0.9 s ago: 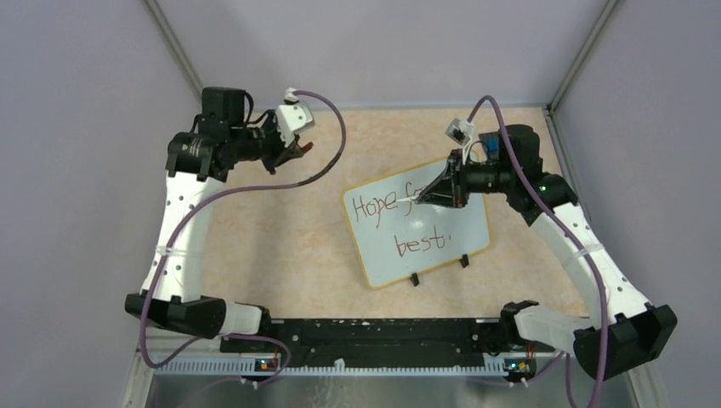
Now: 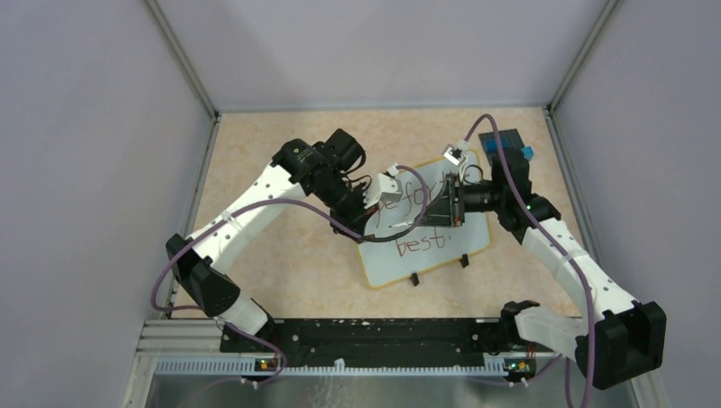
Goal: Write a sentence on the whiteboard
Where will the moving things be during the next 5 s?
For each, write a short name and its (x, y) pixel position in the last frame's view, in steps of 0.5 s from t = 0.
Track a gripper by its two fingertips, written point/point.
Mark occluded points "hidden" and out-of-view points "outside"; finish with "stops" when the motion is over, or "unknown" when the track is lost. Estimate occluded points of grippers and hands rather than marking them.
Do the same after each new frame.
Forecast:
white marker pen: (415, 222) (411, 229) (409, 232) (408, 233) (408, 233) (407, 235) (407, 236) (406, 235) (403, 231) stops
robot's left gripper: (362, 240)/(362, 240) (367, 241)/(367, 241) (368, 242)/(368, 242) (371, 243)/(371, 243) (367, 245)/(367, 245) (369, 245)/(369, 245) (369, 246)/(369, 246) (373, 246)/(373, 246) (380, 241)/(380, 241) (376, 203)/(380, 224) (372, 229)/(374, 246)
robot's right gripper: (414, 221)/(414, 220) (409, 227)/(410, 227) (409, 230)/(409, 230) (408, 231)/(408, 231) (408, 232)/(408, 231) (407, 234)/(407, 233) (406, 235)/(406, 234) (405, 235)/(405, 234) (401, 232)/(401, 231) stops

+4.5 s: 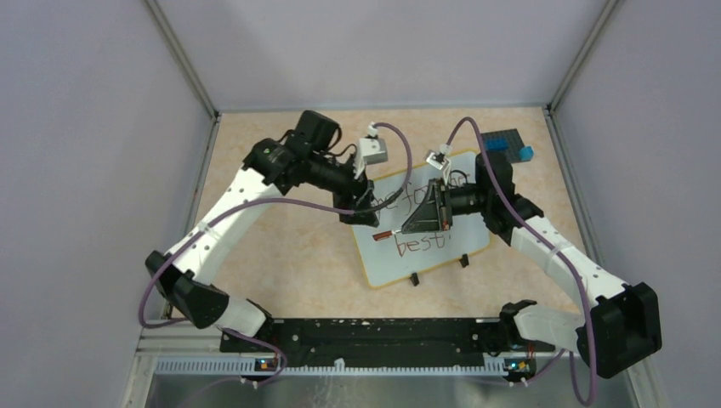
white marker pen: (403, 230) (404, 229) (404, 228) (404, 228) (404, 227) (408, 238) (412, 249) (417, 244) (444, 206) (505, 197) (520, 222)
red marker cap: (382, 236) (383, 235) (384, 234) (384, 233) (383, 230) hidden hidden hidden (425, 185) (495, 175) (512, 203)
robot's left gripper: (376, 202)/(380, 224) (372, 229)/(374, 246) (383, 242)/(383, 247) (386, 245)/(386, 245) (387, 237)/(387, 237) (376, 245)/(375, 245) (378, 237)/(378, 237) (380, 229)/(376, 239) (379, 184)/(382, 223) (311, 130)/(337, 145) (271, 172)/(295, 174)
robot's right gripper: (402, 228)/(402, 227) (402, 227)/(402, 226) (401, 226)/(401, 225) (401, 227)/(401, 227) (405, 223)/(405, 217) (416, 225)/(416, 212) (402, 248)/(402, 240) (400, 252)/(400, 251) (437, 201)/(437, 200) (504, 201)/(504, 201) (519, 233)/(520, 233)

